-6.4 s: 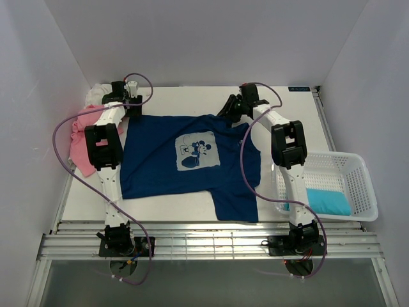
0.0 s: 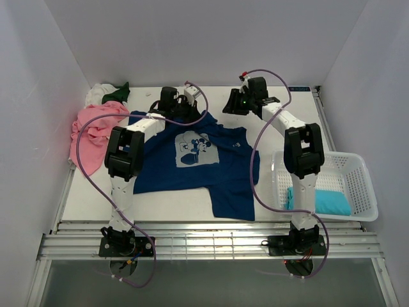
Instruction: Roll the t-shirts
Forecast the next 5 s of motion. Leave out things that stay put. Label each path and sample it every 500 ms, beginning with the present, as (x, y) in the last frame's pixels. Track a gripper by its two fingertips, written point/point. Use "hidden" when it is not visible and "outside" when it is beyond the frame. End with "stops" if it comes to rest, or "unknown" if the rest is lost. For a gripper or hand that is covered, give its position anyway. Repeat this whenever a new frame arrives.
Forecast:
robot's left gripper: (202, 117)/(202, 117) (201, 118)/(201, 118) (201, 118)/(201, 118) (192, 104)/(201, 112) (177, 98)/(186, 104) (174, 110)/(183, 115) (180, 110)/(189, 113) (190, 119)/(192, 120) (192, 111)/(192, 111) (199, 104)/(201, 106) (181, 99)/(188, 103)
robot's right gripper: (224, 111)/(230, 112) (212, 119)/(219, 121) (212, 118)/(212, 118) (213, 102)/(213, 102) (200, 115)/(200, 115) (191, 130)/(198, 130) (211, 119)/(217, 118) (212, 121)/(218, 121) (217, 116)/(224, 116) (219, 100)/(226, 98) (206, 97)/(213, 96)

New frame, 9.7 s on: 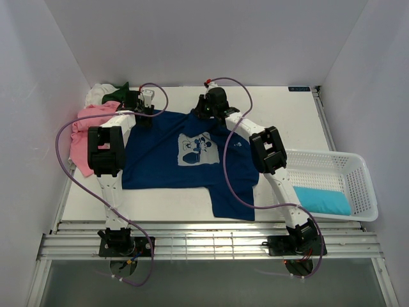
navy Mickey Mouse t-shirt: (194, 157) (194, 156) (194, 156) (194, 155) (195, 154) (195, 153) (195, 152) (195, 151) stops
robot's left gripper: (143, 123)/(150, 125) (141, 123)/(148, 124) (139, 123)/(145, 124) (135, 123)/(142, 124) (135, 123)/(142, 124) (135, 123)/(142, 124) (135, 123)/(142, 124) (135, 106)/(141, 107) (134, 112)/(141, 113) (130, 110)/(136, 111) (133, 110)/(142, 112)
robot's right gripper: (194, 112)/(195, 112) (200, 103)/(201, 103) (212, 97)/(212, 97) (227, 87)/(227, 87) (236, 77)/(236, 77) (238, 81)/(253, 87) (241, 107)/(241, 107) (238, 119)/(238, 119) (242, 124)/(242, 124) (254, 125)/(254, 125) (251, 123)/(251, 123)

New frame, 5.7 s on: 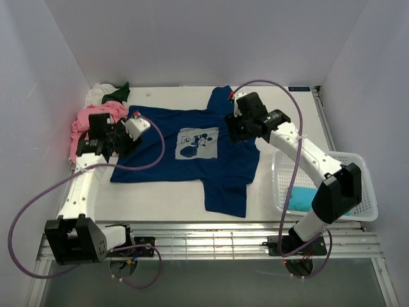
navy Mickey Mouse t-shirt: (195, 148) (195, 148) (195, 148) (195, 148) (197, 150) (199, 163) (197, 159) (197, 156) (197, 154) stops
robot's left gripper: (125, 136)/(135, 147) (123, 170)/(130, 183) (117, 175)/(123, 186) (119, 180)/(119, 180) (117, 176)/(117, 176) (117, 188)/(117, 188) (122, 171)/(122, 171) (124, 165)/(124, 165) (125, 160)/(125, 160) (126, 158)/(126, 158) (127, 155)/(127, 155)
robot's right gripper: (231, 138)/(245, 134) (242, 201)/(256, 196) (240, 208)/(252, 204) (241, 201)/(241, 201) (250, 198)/(250, 198) (256, 209)/(256, 209) (253, 179)/(253, 179) (252, 157)/(252, 157) (255, 150)/(255, 150) stops

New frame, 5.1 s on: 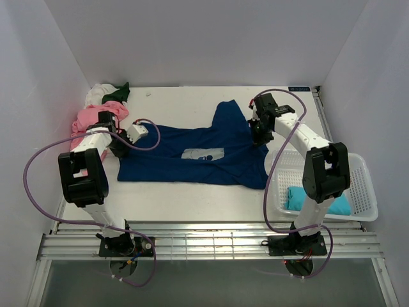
robot's left gripper: (126, 155)/(126, 155) (120, 148)/(124, 154) (123, 174)/(126, 186) (124, 170)/(127, 179) (122, 174)/(122, 174) (117, 184)/(117, 184) (113, 176)/(116, 186) (105, 154)/(111, 162) (113, 165)/(121, 169) (116, 170)/(124, 173) (115, 170)/(123, 172)
robot's right gripper: (255, 146)/(255, 146) (249, 140)/(257, 138) (253, 175)/(259, 174) (253, 181)/(261, 180) (259, 180)/(259, 180) (258, 182)/(258, 182) (252, 175)/(260, 173) (241, 168)/(247, 166) (231, 178)/(237, 174) (233, 179)/(235, 177) (231, 166)/(231, 166)

